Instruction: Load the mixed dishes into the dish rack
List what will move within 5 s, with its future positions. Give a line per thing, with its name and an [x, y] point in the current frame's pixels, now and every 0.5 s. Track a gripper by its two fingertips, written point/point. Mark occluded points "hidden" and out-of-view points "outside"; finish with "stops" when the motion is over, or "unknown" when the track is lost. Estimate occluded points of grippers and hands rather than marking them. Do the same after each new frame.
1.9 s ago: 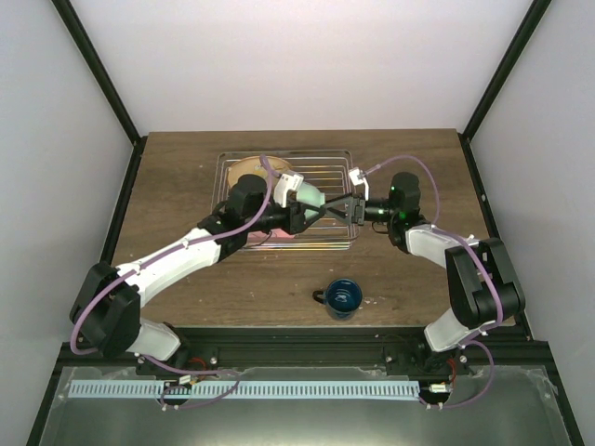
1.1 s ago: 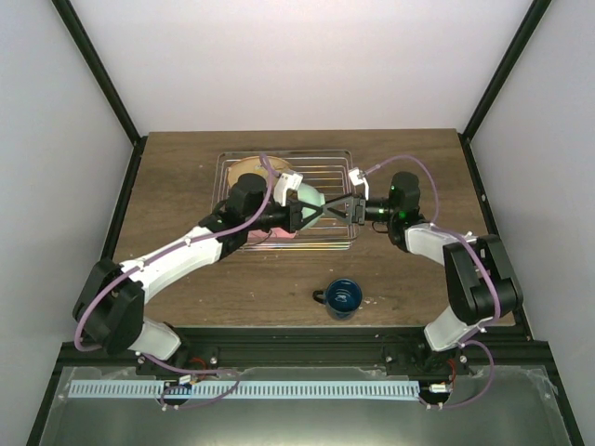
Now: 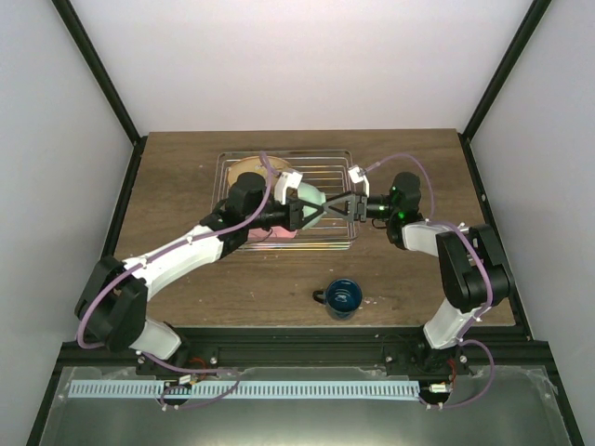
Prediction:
mint green bowl: [311, 205] [310, 205] [311, 205] [316, 205] [320, 205] [324, 205] [327, 202] [322, 193] [330, 198] [329, 211] [328, 222]
robot's left gripper: [321, 209]/[324, 210] [320, 209]/[326, 212] [320, 212]/[327, 215] [319, 213]/[327, 216] [317, 216]/[325, 219] [312, 219]/[321, 223] [305, 215]/[314, 220] [301, 214]/[310, 218] [294, 210]/[304, 215] stops
robot's right gripper: [322, 206]/[322, 204] [321, 207]/[321, 205] [323, 207]/[325, 205] [331, 204]/[333, 203] [333, 205]/[337, 204] [338, 203]/[343, 203] [340, 203]/[346, 204] [327, 190]/[339, 190] [334, 194]/[350, 194] [328, 209]/[345, 207] [325, 220]/[342, 216]

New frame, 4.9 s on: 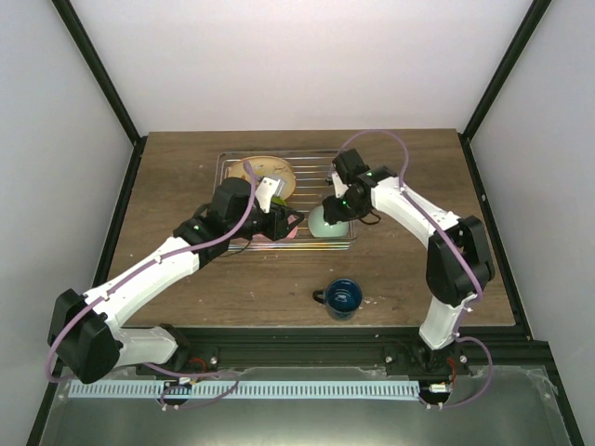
dark blue mug: [342, 298] [342, 298] [342, 298] [342, 298] hidden hidden hidden [324, 233] [304, 200] [297, 189] [298, 191]
robot's left gripper: [293, 212]/[304, 217] [293, 211]/[303, 216] [293, 211]/[304, 216] [327, 242]/[335, 252] [352, 308]/[353, 321] [347, 307]/[348, 322] [348, 317]/[348, 320] [342, 268]/[344, 271] [296, 183]/[297, 183] [300, 181]/[300, 181] [297, 186]/[297, 186]
robot's right gripper: [325, 219]/[343, 215] [326, 222]/[343, 217] [321, 217]/[346, 210] [372, 173]/[408, 175] [398, 186]/[433, 195] [395, 186]/[429, 194] [393, 189]/[427, 196] [384, 191]/[416, 198] [363, 191]/[386, 186] [344, 221]/[347, 210] [326, 224]/[326, 214]

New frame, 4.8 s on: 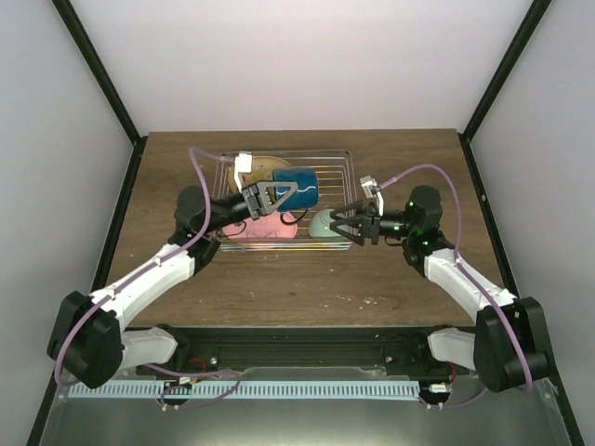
dark blue mug: [296, 190] [301, 192] [305, 191] [304, 188] [304, 182] [303, 175] [315, 161] [330, 156] [330, 171] [326, 177] [326, 177]
robot's left gripper: [297, 184]/[297, 185] [301, 188]/[301, 189] [305, 185]/[305, 185] [303, 184]/[303, 185] [302, 188]/[303, 191] [294, 192]/[299, 199] [250, 194]/[271, 198] [228, 202]/[256, 204] stops
robot's right gripper: [330, 226]/[330, 215] [318, 219]/[317, 209] [313, 216]/[311, 209] [311, 211]/[310, 209] [310, 210]/[309, 209] [309, 203]/[309, 202] [323, 179]/[325, 178] [338, 172]/[341, 172] [338, 184]/[341, 184] [334, 190]/[337, 189] [327, 187]/[343, 183]

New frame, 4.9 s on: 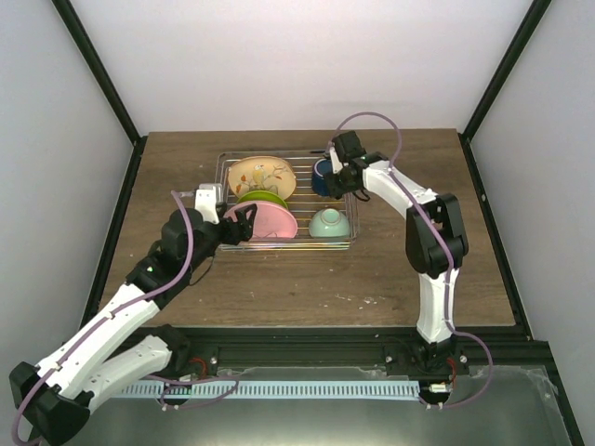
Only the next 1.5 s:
robot's left gripper: [228, 204]/[256, 207] [230, 205]/[258, 207] [217, 183]/[250, 184] [192, 192]/[226, 187]
robot's right gripper: [328, 188]/[341, 184] [329, 179]/[353, 172] [338, 176]/[372, 168] [386, 182]/[418, 190]

